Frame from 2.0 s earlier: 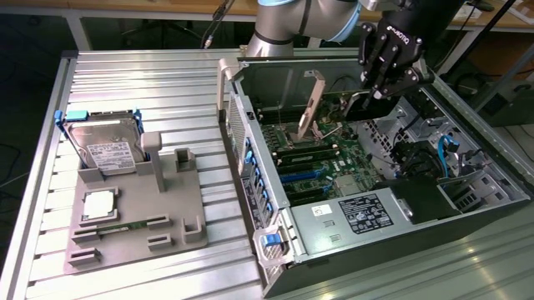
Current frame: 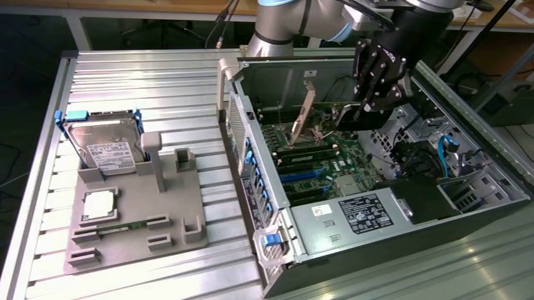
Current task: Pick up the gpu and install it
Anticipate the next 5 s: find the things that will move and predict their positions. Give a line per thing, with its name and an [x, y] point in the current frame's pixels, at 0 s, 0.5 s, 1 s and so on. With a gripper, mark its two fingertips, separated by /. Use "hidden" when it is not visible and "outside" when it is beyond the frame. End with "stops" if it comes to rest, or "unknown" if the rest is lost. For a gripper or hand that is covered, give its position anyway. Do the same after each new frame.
graphics card: [341, 112] [340, 115] [339, 117] [338, 119] [338, 119] [338, 120] [336, 122] [335, 125] [334, 127] [333, 128] [329, 133]
black robot gripper: [366, 110]/[364, 103] [365, 112]/[362, 105] [363, 115]/[360, 109] [361, 118]/[359, 111] [361, 118]/[359, 111] [361, 118]/[358, 111] [359, 121]/[357, 114] [358, 124]/[355, 117] [357, 126]/[355, 120] [356, 128]/[354, 121] [351, 133]/[349, 127]

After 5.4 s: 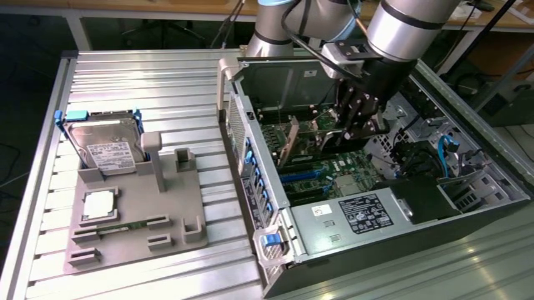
graphics card: [325, 138] [320, 143] [315, 147] [313, 149] [310, 152] [308, 154] [307, 155] [305, 156] stops
black robot gripper: [346, 138]/[344, 132] [340, 143]/[338, 136] [334, 147]/[332, 140] [331, 150]/[329, 143] [328, 153]/[326, 146] [325, 155]/[323, 148] [323, 156]/[321, 149] [321, 157]/[319, 150] [319, 158]/[317, 151] stops

